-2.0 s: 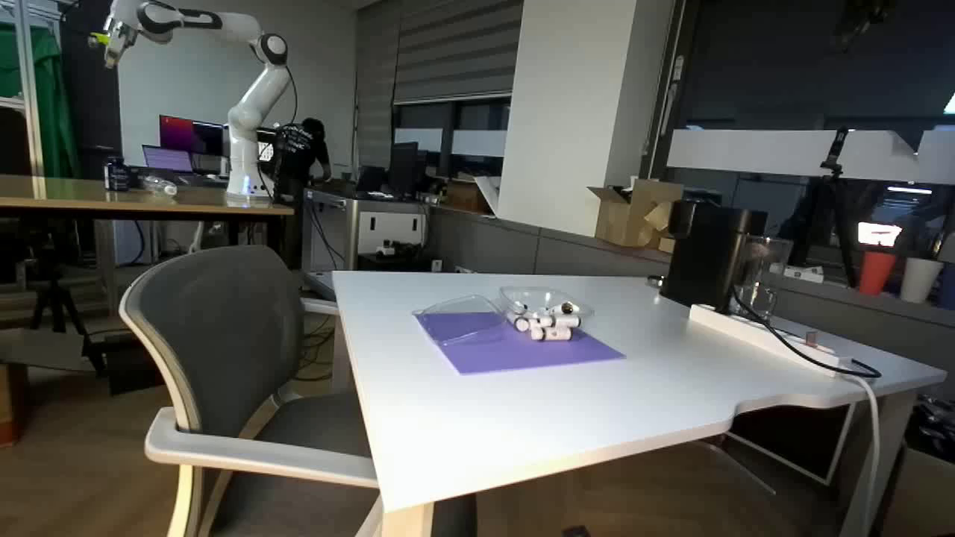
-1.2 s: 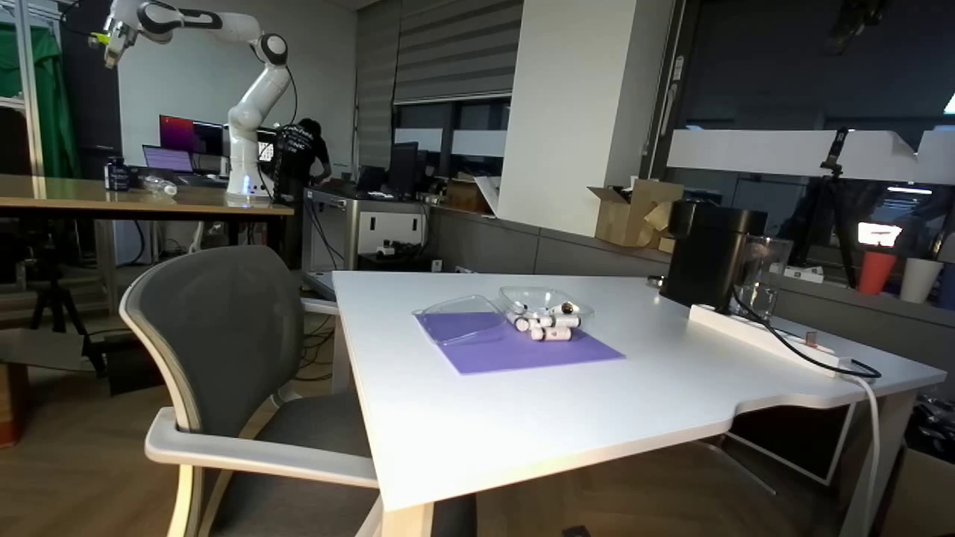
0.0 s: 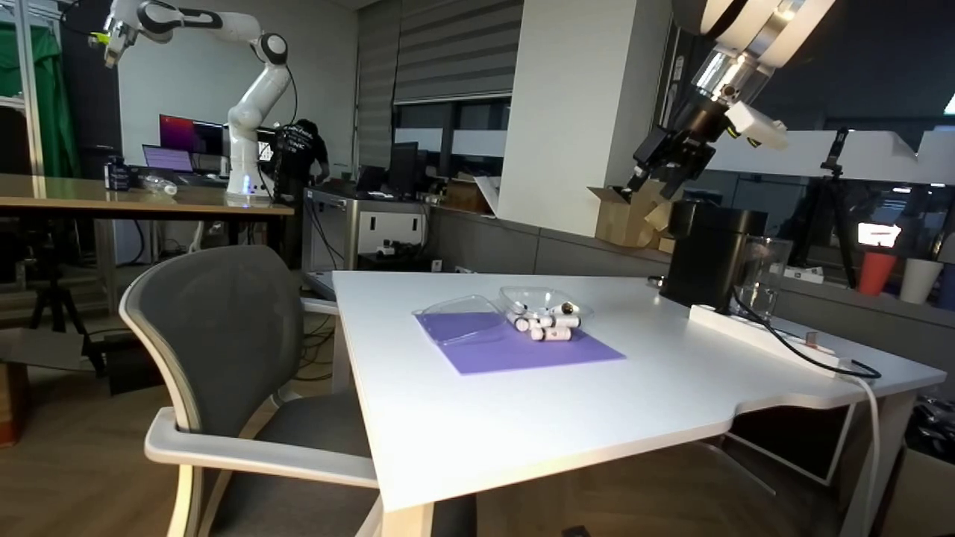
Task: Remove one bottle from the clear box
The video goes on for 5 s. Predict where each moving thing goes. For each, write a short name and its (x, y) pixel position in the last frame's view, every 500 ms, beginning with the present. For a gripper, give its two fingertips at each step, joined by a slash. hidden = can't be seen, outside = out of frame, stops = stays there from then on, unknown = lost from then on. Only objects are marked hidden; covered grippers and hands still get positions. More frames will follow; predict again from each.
gripper: (664, 194)/(635, 188) (662, 195)/(633, 190) (662, 195)/(633, 190) (662, 195)/(633, 190) (657, 195)/(628, 189) (625, 207)/(597, 201) (602, 239)/(576, 235) (604, 265)/(577, 261) (597, 277)/(567, 265) (586, 277)/(554, 261) (586, 279)/(554, 262)

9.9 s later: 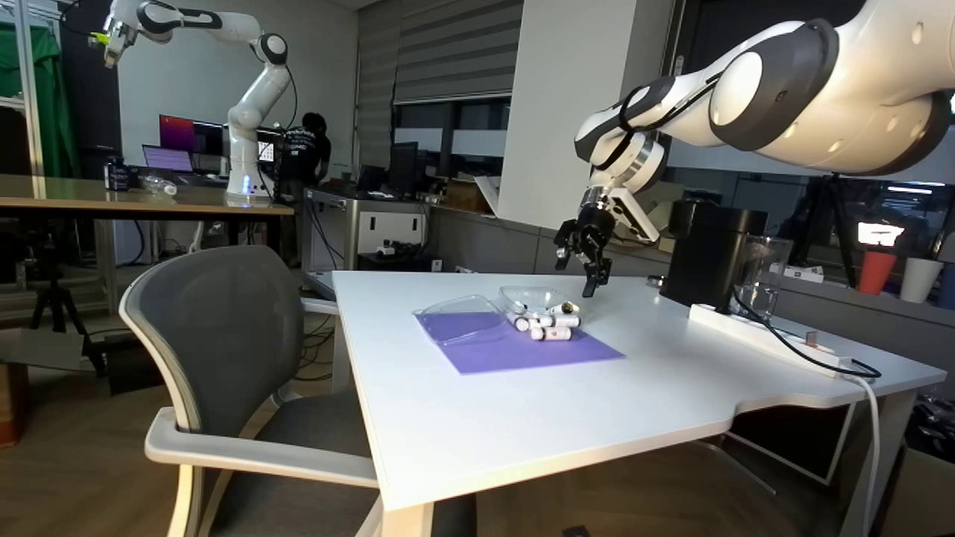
gripper: (586, 296)/(561, 272) (577, 303)/(555, 281) (571, 305)/(551, 284) (566, 308)/(546, 288) (555, 308)/(529, 290) (554, 309)/(521, 293) (556, 312)/(521, 298) (564, 317)/(535, 308) (573, 317)/(535, 306) (566, 316)/(533, 308) (558, 314)/(527, 308)

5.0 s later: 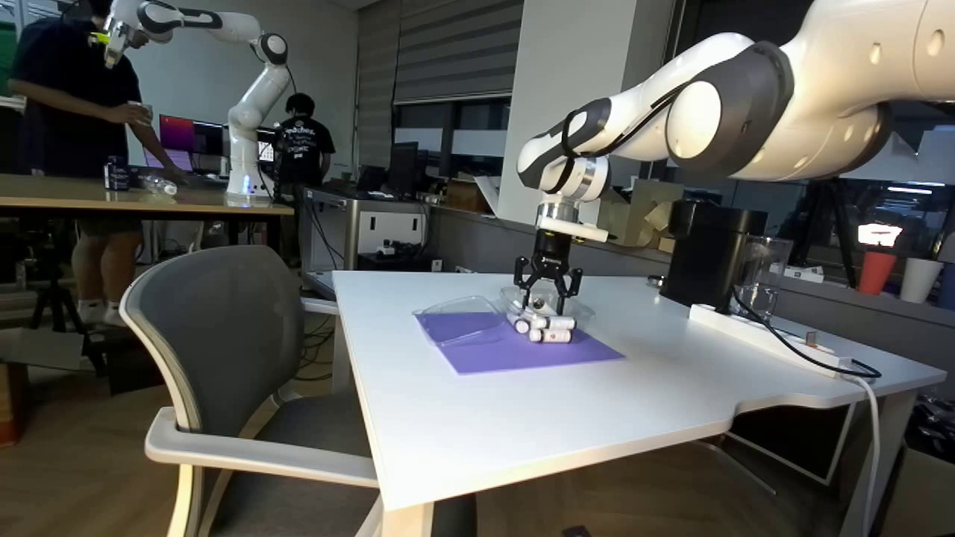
small white bottle with dark cap: (548, 309) (548, 309) (554, 310) (550, 311) (549, 312) (551, 311) (552, 309) (542, 297) (553, 260) (592, 276) (600, 303)
gripper: (558, 314)/(527, 308) (554, 317)/(541, 315) (574, 320)/(544, 315) (570, 319)/(555, 316) (562, 314)/(550, 312) (570, 314)/(540, 311) (553, 312)/(540, 311) (538, 297)/(528, 294) (553, 260)/(544, 257) (593, 277)/(584, 274) (602, 305)/(593, 303)

